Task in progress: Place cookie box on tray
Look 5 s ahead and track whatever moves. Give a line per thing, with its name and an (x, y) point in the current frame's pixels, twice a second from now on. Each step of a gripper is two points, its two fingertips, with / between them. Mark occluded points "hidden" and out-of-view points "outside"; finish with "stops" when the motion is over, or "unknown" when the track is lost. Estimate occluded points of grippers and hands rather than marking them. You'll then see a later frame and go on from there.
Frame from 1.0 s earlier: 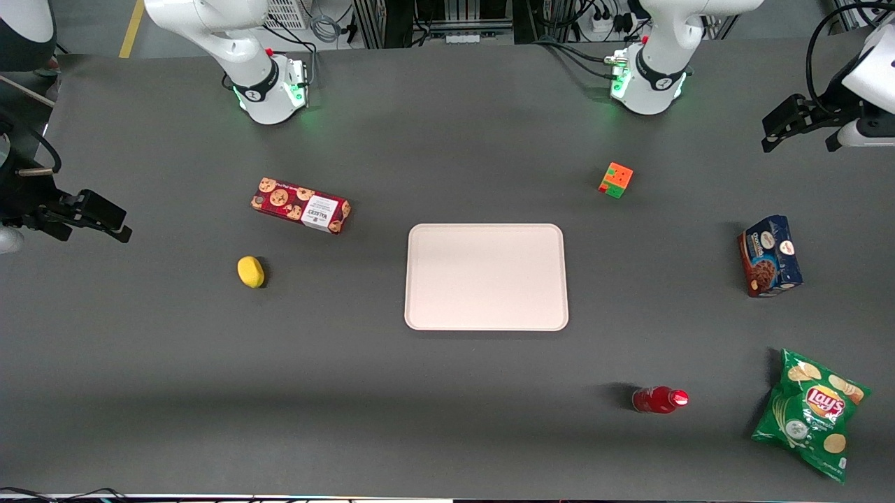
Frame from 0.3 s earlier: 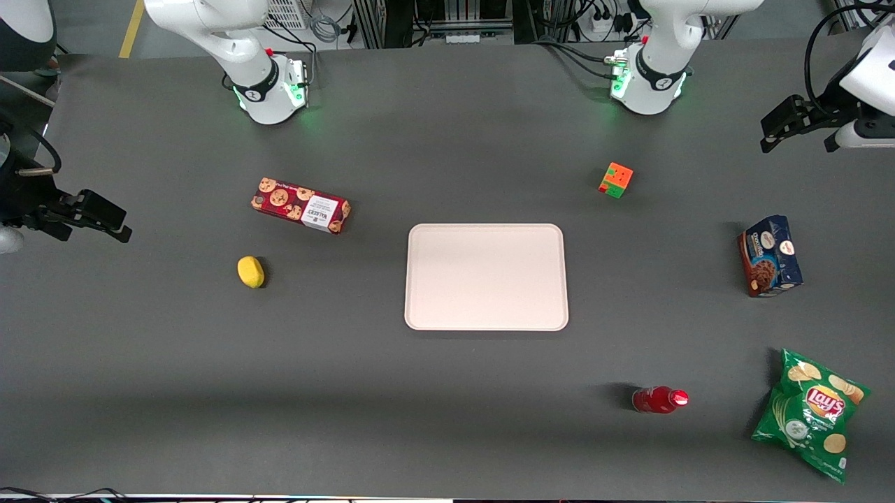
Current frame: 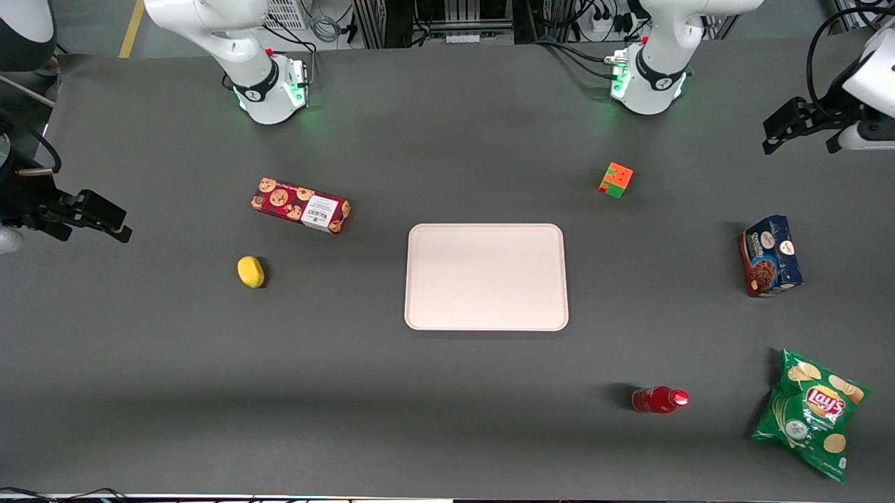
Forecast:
blue cookie box: (771, 256) (771, 256) (771, 256) (771, 256) (771, 255) (781, 249) (801, 219) (705, 184) (565, 255) (556, 274) (554, 275)
right gripper: (768, 152)/(765, 144) (865, 115)/(861, 106) (811, 199)/(810, 188) (772, 249)/(763, 237) (774, 252)/(763, 243) (785, 245)/(774, 235) (805, 212)/(795, 201) (708, 174)/(698, 163) (572, 251)/(557, 248) (565, 269)/(546, 269) (564, 271)/(544, 271)

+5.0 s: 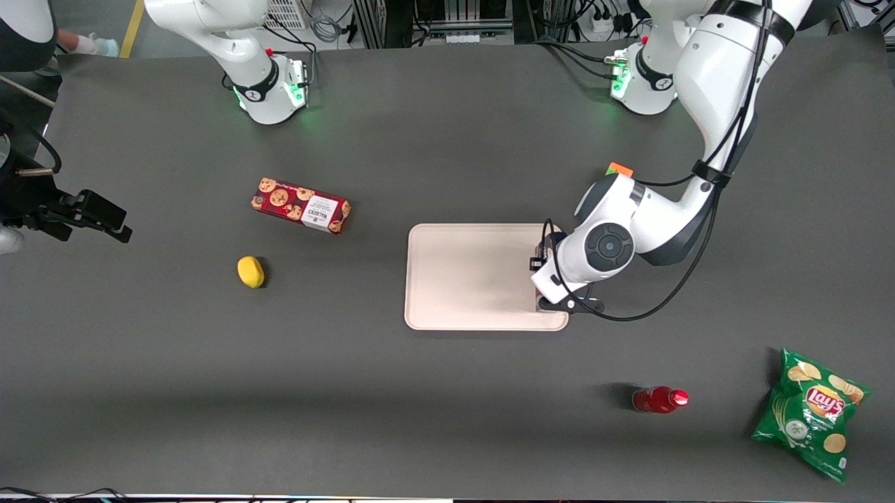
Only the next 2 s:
right gripper: (564, 271)/(544, 271) (566, 271)/(543, 271) (577, 261)/(558, 259) (772, 163)/(768, 140) (820, 163)/(820, 140)

